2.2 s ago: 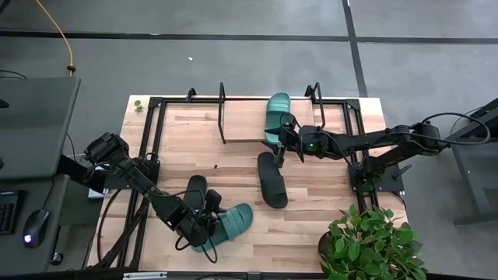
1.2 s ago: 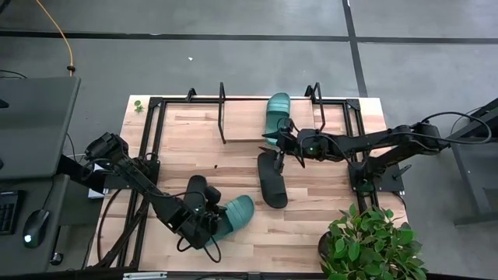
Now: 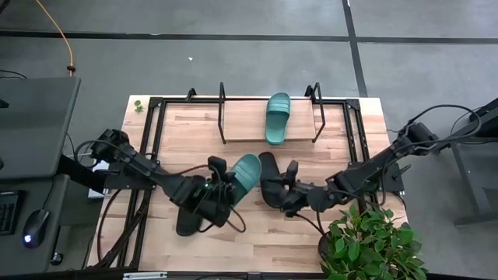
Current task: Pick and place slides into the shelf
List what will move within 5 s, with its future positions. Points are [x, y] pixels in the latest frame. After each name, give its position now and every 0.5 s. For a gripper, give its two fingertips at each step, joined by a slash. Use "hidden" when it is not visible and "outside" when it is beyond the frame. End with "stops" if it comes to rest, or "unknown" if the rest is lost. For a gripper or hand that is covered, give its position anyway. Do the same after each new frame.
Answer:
teal slide sandal: [237, 184] [248, 171] [252, 164] [256, 162] [257, 162] [258, 163] [259, 164] [261, 166] [259, 170] [255, 174] [254, 184]
robot's left gripper: [235, 173]/[235, 174] [245, 160]/[245, 162] [248, 147]/[248, 149] [251, 147]/[251, 148] [257, 148]/[257, 150] [257, 149]/[257, 151] [255, 147]/[255, 149] [243, 145]/[243, 156] [232, 174]/[231, 184] [226, 178]/[225, 187] [232, 182]/[231, 191]
robot's right gripper: [265, 189]/[264, 180] [260, 192]/[260, 184] [253, 200]/[253, 190] [246, 198]/[245, 188] [246, 192]/[246, 183] [246, 189]/[246, 184] [246, 186]/[247, 183] [248, 183]/[249, 180] [252, 187]/[252, 183] [250, 192]/[249, 188] [253, 206]/[252, 202]

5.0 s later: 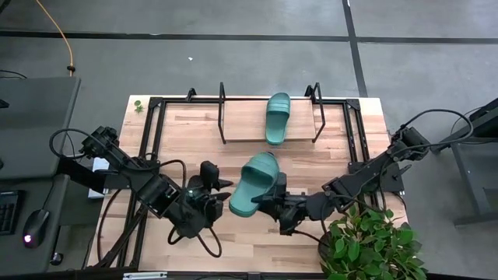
teal slide sandal: [254, 184] [255, 190] [256, 194] [255, 196] [253, 190] [251, 182] [247, 165] [250, 164] [254, 164] [258, 163] [258, 162]
robot's left gripper: [233, 183]/[232, 192] [242, 189]/[240, 198] [250, 196]/[247, 205] [249, 198]/[247, 205] [248, 195]/[247, 201] [246, 185]/[245, 190] [243, 169]/[243, 173] [248, 164]/[247, 169] [255, 169]/[253, 173] stops
robot's right gripper: [253, 206]/[253, 203] [254, 212]/[254, 209] [254, 214]/[253, 211] [254, 214]/[253, 210] [254, 206]/[254, 200] [257, 200]/[258, 189] [260, 194]/[263, 183] [260, 194]/[263, 183] [256, 189]/[259, 179] [255, 188]/[257, 178] [255, 185]/[256, 183]

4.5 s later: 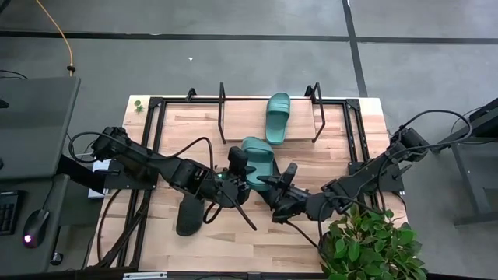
teal slide sandal: [258, 163] [258, 162] [259, 161] [262, 159] [266, 157] [269, 156] [278, 148] [285, 142] [293, 136] [301, 126] [300, 116]
robot's left gripper: [255, 168]/[254, 172] [255, 166]/[254, 171] [254, 158]/[253, 169] [244, 154]/[244, 169] [225, 152]/[224, 166] [213, 151]/[213, 164] [213, 156]/[213, 168] stops
robot's right gripper: [255, 188]/[257, 178] [255, 185]/[256, 183] [256, 182]/[257, 180] [261, 177]/[262, 174] [262, 169]/[262, 166] [264, 169]/[265, 166] [273, 166]/[274, 164] [276, 162]/[276, 160] [285, 155]/[285, 153] [296, 144]/[297, 142] [293, 132]/[294, 131]

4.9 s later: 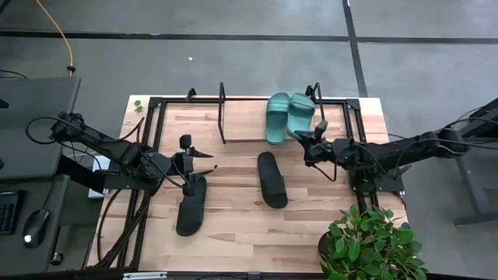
robot's right gripper: [293, 134]/[294, 132] [294, 129]/[294, 127] [295, 125]/[295, 123] [295, 128]/[296, 126] [296, 132]/[296, 130] [294, 130]/[294, 128] [292, 134]/[293, 132] [294, 139]/[294, 133] [294, 146]/[294, 136] [285, 145]/[286, 132] [274, 129]/[277, 116]

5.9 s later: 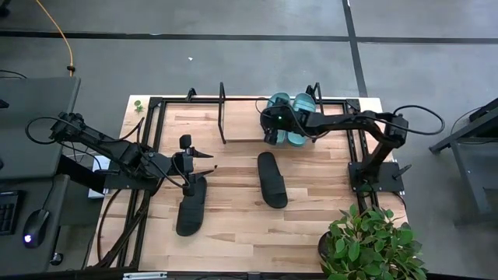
robot's right gripper: [260, 124]/[263, 112] [258, 124]/[261, 112] [263, 122]/[267, 111] [269, 120]/[273, 109] [268, 124]/[271, 113] [263, 131]/[265, 119] [263, 132]/[265, 120] [268, 132]/[270, 121] [274, 126]/[277, 115] [257, 123]/[260, 111] [263, 120]/[265, 108]

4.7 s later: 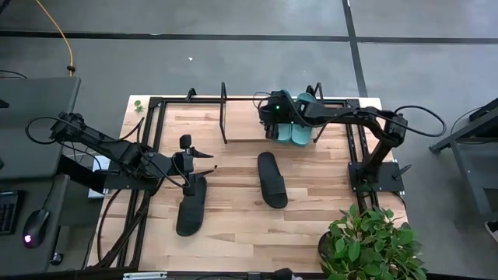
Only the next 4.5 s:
robot's right gripper: [260, 122]/[261, 109] [264, 120]/[266, 109] [273, 120]/[276, 109] [266, 122]/[269, 111] [253, 131]/[254, 119] [247, 151]/[246, 138] [249, 175]/[246, 162] [249, 186]/[248, 172] [258, 191]/[258, 177] [266, 195]/[268, 181]

